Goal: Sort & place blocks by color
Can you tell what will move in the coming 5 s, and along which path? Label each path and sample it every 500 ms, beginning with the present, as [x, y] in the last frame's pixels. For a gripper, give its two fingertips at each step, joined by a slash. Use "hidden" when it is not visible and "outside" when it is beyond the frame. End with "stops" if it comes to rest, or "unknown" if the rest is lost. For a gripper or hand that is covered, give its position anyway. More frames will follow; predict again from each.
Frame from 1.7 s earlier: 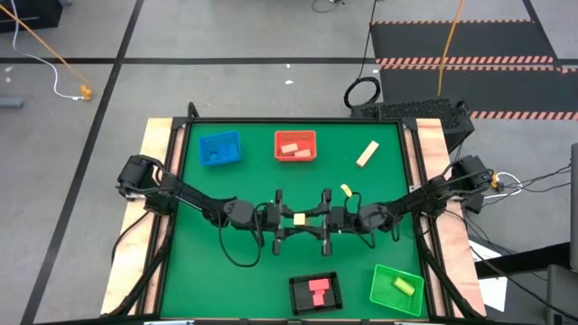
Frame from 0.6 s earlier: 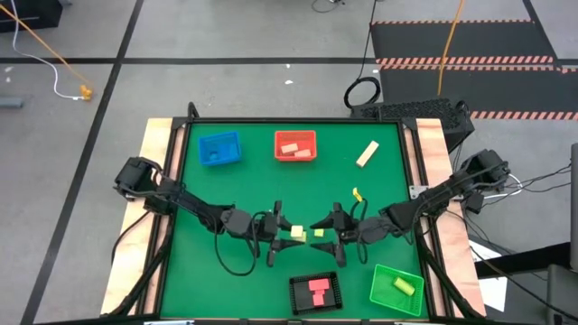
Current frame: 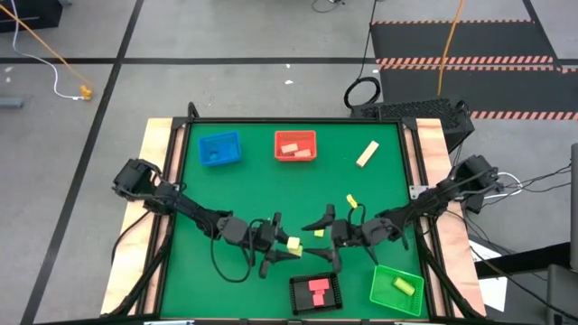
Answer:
yellow arch block: [294, 246] [295, 240] [296, 235] [297, 231] [319, 244] [356, 266] [394, 288] [390, 287] stops
robot's left gripper: [302, 248]/[300, 257] [302, 242]/[301, 251] [303, 239]/[302, 248] [304, 235]/[303, 244] [304, 230]/[303, 248] [303, 229]/[302, 251] [303, 222]/[304, 237] [297, 224]/[298, 238] [298, 225]/[298, 240] [298, 229]/[298, 244] [296, 230]/[297, 244]
robot's right gripper: [303, 248]/[302, 229] [297, 246]/[295, 228] [291, 246]/[289, 227] [281, 241]/[281, 227] [282, 237]/[283, 231] [329, 245]/[331, 240] [377, 285]/[382, 282] [378, 289]/[390, 282] [349, 270]/[357, 261] [348, 192]/[362, 189] [355, 170]/[363, 157]

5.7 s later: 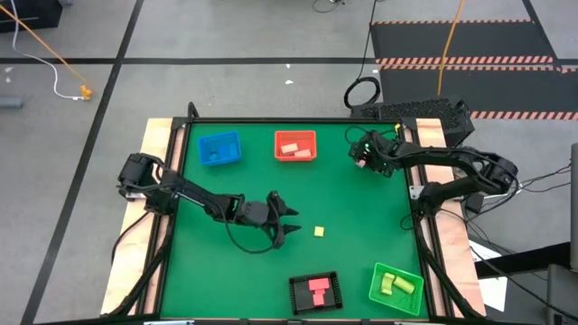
long wooden block: [368, 153] [366, 153] [365, 152] [364, 152] [365, 148] [335, 160] [312, 186] [301, 203] [298, 210] [300, 214] [303, 216]
robot's left gripper: [298, 215]/[300, 228] [297, 210]/[300, 223] [295, 209]/[298, 222] [294, 209]/[297, 222] [295, 208]/[298, 222] [306, 207]/[307, 222] [308, 209]/[309, 225] [307, 205]/[309, 220] [305, 205]/[308, 221] [311, 211]/[312, 228] [312, 216]/[312, 225]
robot's right gripper: [356, 157]/[367, 164] [360, 151]/[370, 157] [361, 147]/[371, 151] [359, 148]/[366, 148] [360, 148]/[366, 147] [330, 150]/[334, 146] [312, 193]/[312, 186] [298, 210]/[298, 203] [299, 217]/[298, 209] [299, 219]/[298, 212] [300, 224]/[298, 211]

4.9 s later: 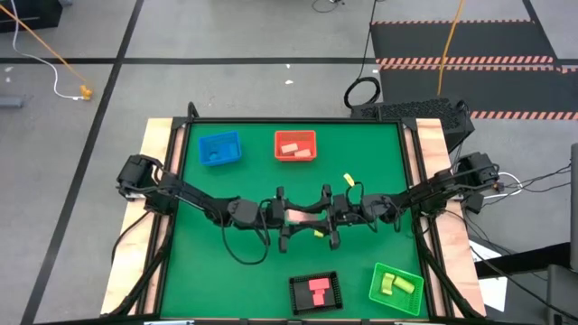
long wooden block: [303, 216] [303, 216] [299, 174] [288, 155] stops
robot's left gripper: [312, 212]/[312, 225] [311, 213]/[312, 222] [305, 173]/[308, 180] [284, 140]/[289, 144] [282, 138]/[290, 144] [291, 144]/[298, 151] [298, 198]/[297, 206] [283, 227]/[281, 238] [269, 242]/[269, 253] [263, 254]/[262, 266] [262, 256]/[261, 267]
robot's right gripper: [299, 221]/[298, 212] [312, 215]/[313, 196] [323, 218]/[329, 204] [319, 220]/[325, 206] [313, 221]/[318, 206] [318, 227]/[322, 211] [322, 234]/[324, 215] [318, 235]/[319, 217] [317, 238]/[319, 220] [315, 240]/[317, 222] [316, 234]/[317, 228]

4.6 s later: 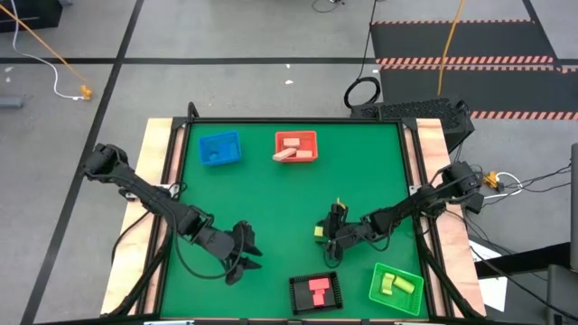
yellow arch block: [387, 283] [387, 283] [387, 283] hidden hidden hidden hidden [387, 284] [387, 284] [378, 278] [376, 275]
small yellow square block: [319, 231] [319, 231] [323, 228] [345, 252] [367, 275] [389, 299] [390, 298] [390, 297] [390, 298] [385, 293] [384, 292]
green basket: [396, 290] [396, 290] [396, 290] [396, 290] [396, 290] [396, 290] [396, 290] [396, 290] [396, 290] [390, 284] [387, 283]
yellow cylinder block: [404, 286] [404, 286] [404, 286] hidden hidden hidden hidden [404, 286] [404, 286] [394, 278] [391, 275]
robot's left gripper: [262, 256]/[261, 267] [262, 255]/[262, 266] [263, 251]/[263, 262] [253, 241]/[252, 252] [246, 231]/[243, 244] [243, 230]/[240, 243] [243, 230]/[240, 243] [246, 222]/[243, 234] [238, 204]/[238, 216] [220, 184]/[220, 195] [214, 173]/[216, 183]
robot's right gripper: [315, 240]/[317, 223] [316, 234]/[317, 228] [319, 232]/[320, 226] [346, 273]/[345, 268] [367, 297]/[368, 293] [383, 301]/[388, 300] [392, 302]/[399, 301] [391, 295]/[402, 293] [387, 296]/[396, 292] [363, 272]/[367, 265] [354, 240]/[355, 231]

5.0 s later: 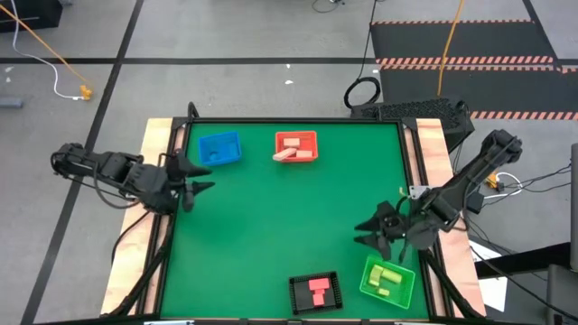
robot's left gripper: [214, 173]/[216, 183] [221, 175]/[225, 185] [233, 182]/[236, 192] [235, 185]/[237, 195] [229, 170]/[234, 178] [222, 157]/[229, 163] stops
robot's right gripper: [354, 240]/[355, 231] [359, 231]/[359, 218] [360, 233]/[358, 220] [364, 234]/[360, 222] [359, 216]/[359, 203] [364, 178]/[372, 169] stops

